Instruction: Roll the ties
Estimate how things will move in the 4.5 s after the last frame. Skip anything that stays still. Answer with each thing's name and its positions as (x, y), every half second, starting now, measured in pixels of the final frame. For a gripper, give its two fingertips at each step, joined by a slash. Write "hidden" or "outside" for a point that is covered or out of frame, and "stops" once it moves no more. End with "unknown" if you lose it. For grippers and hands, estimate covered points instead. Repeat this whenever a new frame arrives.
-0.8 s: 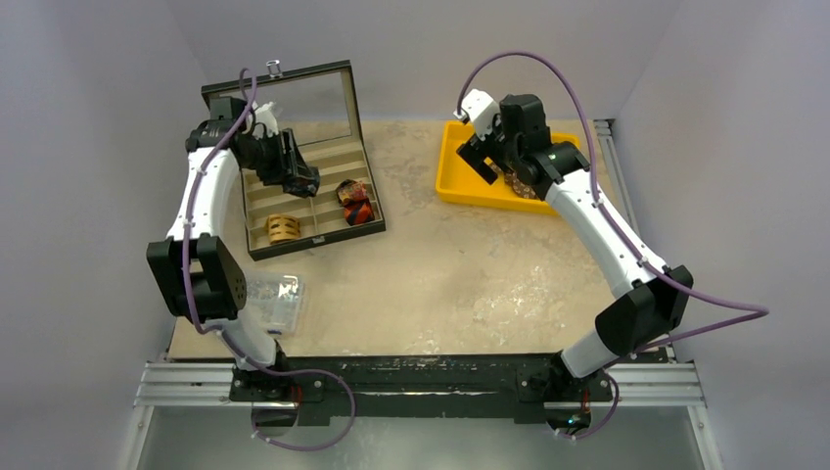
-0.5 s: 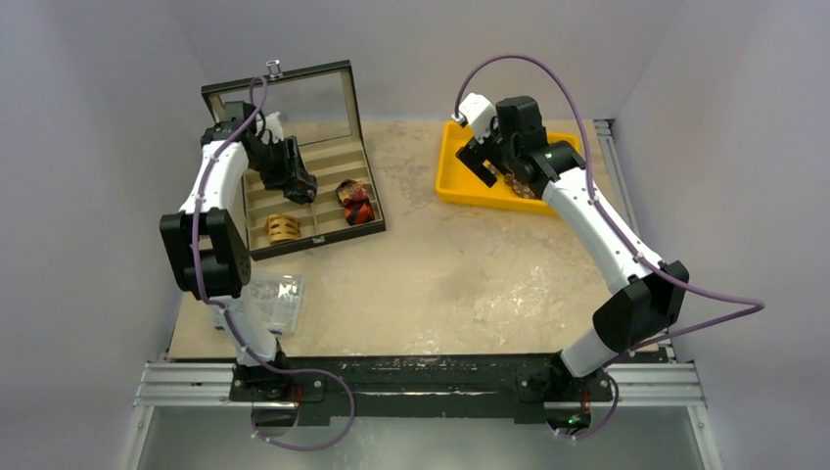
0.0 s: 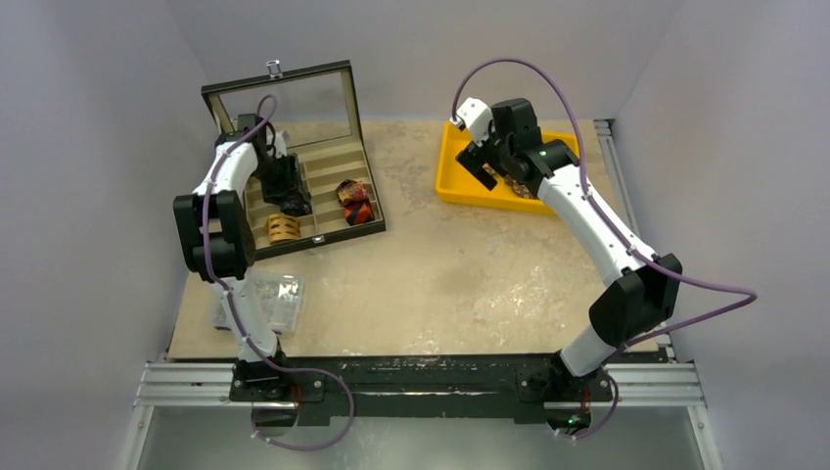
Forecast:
robot's left gripper: (291, 205)/(305, 201) (289, 206)/(303, 202) (279, 214)/(294, 210) (277, 216)/(292, 212) (271, 217)/(297, 210) (269, 207)/(292, 202) (279, 204)/(283, 203) (272, 210)/(294, 206) (256, 186)/(293, 182) (255, 169)/(293, 170)
robot's right gripper: (485, 170)/(513, 140) (487, 174)/(514, 143) (488, 173)/(515, 143) (489, 174)/(516, 144) (489, 174)/(516, 144) (488, 172)/(516, 141) (488, 172)/(516, 142) (488, 172)/(516, 142) (491, 170)/(520, 142) (516, 177)/(551, 167)

